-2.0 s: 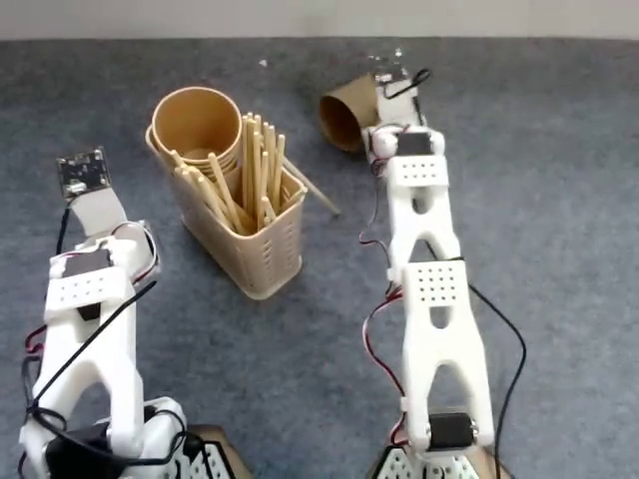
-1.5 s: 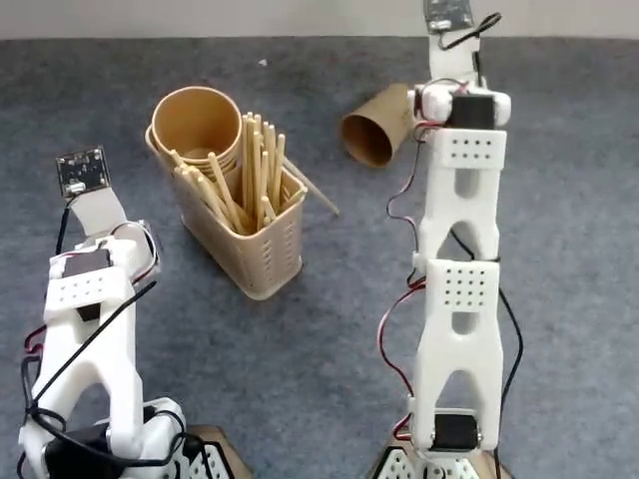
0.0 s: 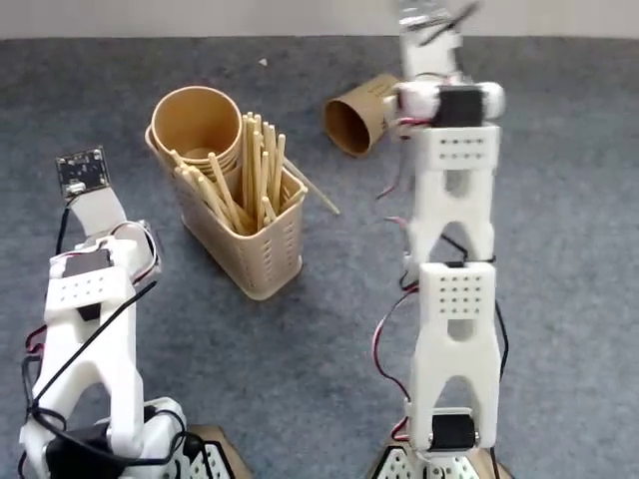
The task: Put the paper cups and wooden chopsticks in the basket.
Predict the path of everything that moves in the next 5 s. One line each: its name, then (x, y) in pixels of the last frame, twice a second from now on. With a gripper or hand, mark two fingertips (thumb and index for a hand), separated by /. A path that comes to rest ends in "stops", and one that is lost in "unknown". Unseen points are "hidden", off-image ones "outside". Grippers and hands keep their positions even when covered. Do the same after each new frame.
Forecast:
brown paper cup: (363, 114) (361, 114) (361, 114) (361, 114) hidden hidden hidden (498, 155) (506, 152) (513, 149) (451, 140)
right gripper: (406, 100)/(439, 97) (391, 93)/(427, 88) (384, 94)/(422, 93) (401, 109)/(433, 110) (445, 125)/(468, 126) (488, 141)/(503, 142) (492, 155)/(505, 157) (485, 168)/(498, 171) (494, 161)/(507, 164) (502, 155)/(515, 158) (445, 150)/(457, 150)
human hand: outside (370, 451)/(378, 475) (353, 439)/(357, 472) outside outside outside outside outside outside outside outside

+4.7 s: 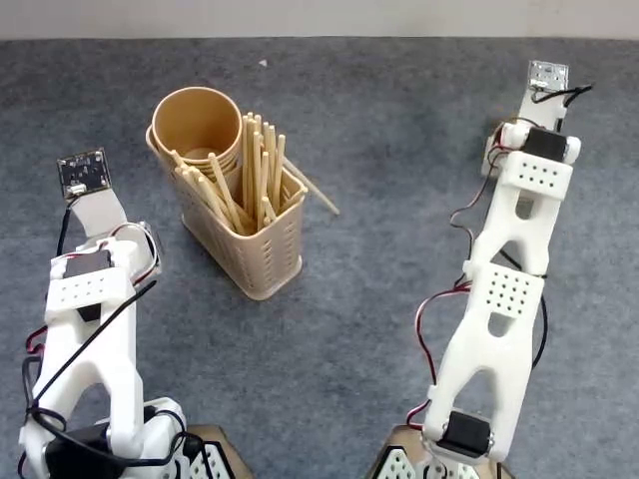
brown paper cup: (516, 148) (407, 134) (298, 120) (257, 128) (232, 138) (203, 134) (198, 134) stops
left gripper: (128, 232)/(140, 228) (129, 232)/(141, 228) (130, 233)/(142, 229) (130, 234)/(142, 230) (130, 234)/(142, 230) (130, 234)/(142, 230) (130, 234)/(142, 230) (130, 234)/(142, 230) (131, 235)/(143, 231) (129, 235)/(141, 232) (137, 242)/(148, 240)
right gripper: (505, 153)/(518, 156) (405, 148)/(417, 146) (305, 143)/(315, 136) (263, 149)/(273, 141) (238, 153)/(251, 142) (224, 141)/(255, 114) (348, 141)/(386, 121) (410, 175)/(440, 166) (409, 228)/(441, 219) (408, 243)/(448, 230) (364, 235)/(404, 210)

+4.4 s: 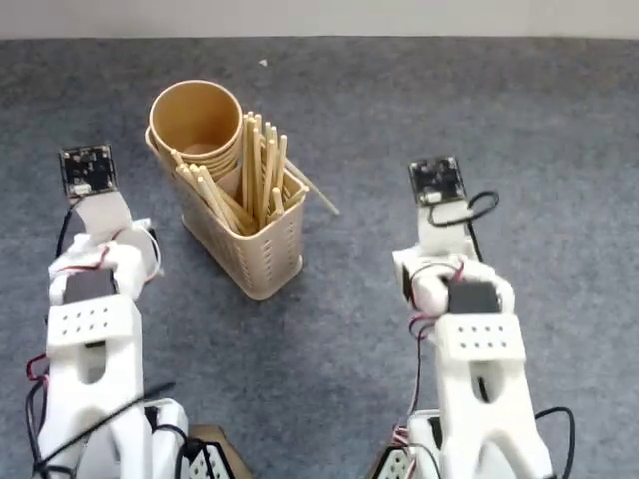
brown paper cup: (198, 134) (198, 134) (198, 134) (198, 134) (198, 134) (184, 123) (177, 120) (176, 120) (174, 119) stops
beige perforated basket: (231, 208) (231, 208) (231, 208) (231, 208) (231, 208) (219, 196) (213, 192) stops
left gripper: (128, 234)/(140, 231) (136, 241)/(147, 238) (142, 246)/(153, 244) stops
right gripper: (417, 244)/(456, 235) (373, 236)/(413, 214) (335, 228)/(374, 196) (333, 218)/(360, 190) (334, 220)/(352, 199) (306, 196)/(331, 180) (321, 182)/(338, 171) (311, 195)/(335, 176) (312, 197)/(339, 177) (318, 195)/(345, 176) (323, 193)/(351, 176)

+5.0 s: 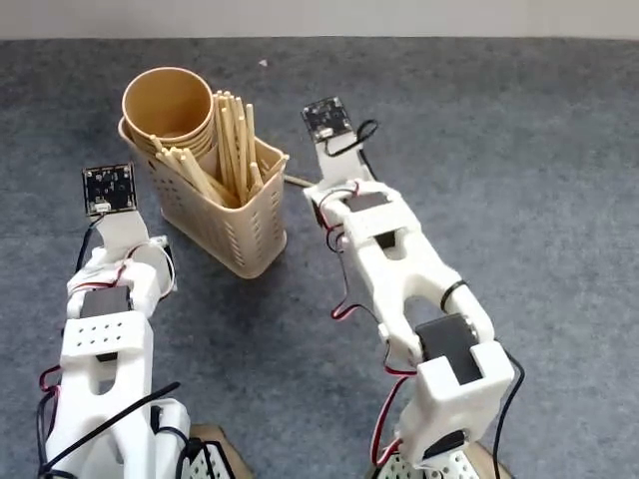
wooden chopstick: (294, 180) hidden hidden hidden hidden (350, 70) (265, 79) (237, 78) (249, 116) (250, 137) (250, 140)
left gripper: (145, 249)/(156, 247) (145, 249)/(156, 247) (145, 249)/(156, 247) (145, 249)/(156, 247) (145, 249)/(156, 247) (145, 249)/(156, 247) (145, 249)/(156, 247) (145, 249)/(156, 247) (145, 249)/(156, 247) (140, 241)/(149, 238) (160, 259)/(168, 258)
right gripper: (323, 193)/(351, 176) (315, 187)/(337, 173) (309, 183)/(323, 173) (336, 169)/(343, 165) (372, 134)/(380, 131) (345, 110)/(354, 107) (261, 120)/(271, 116) (230, 107)/(243, 99) (231, 127)/(245, 119) (292, 234)/(300, 226) (372, 286)/(379, 279)

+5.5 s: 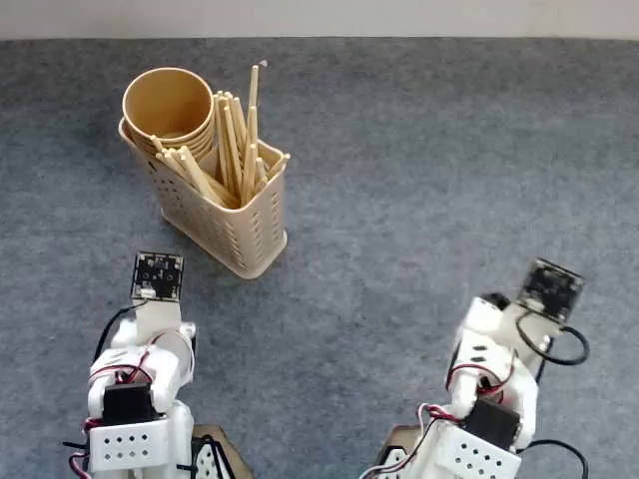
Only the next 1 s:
left gripper: (168, 320)/(176, 321) (170, 338)/(178, 339) (170, 338)/(178, 339)
right gripper: (486, 297)/(495, 295) (489, 344)/(497, 347) (489, 344)/(497, 347)

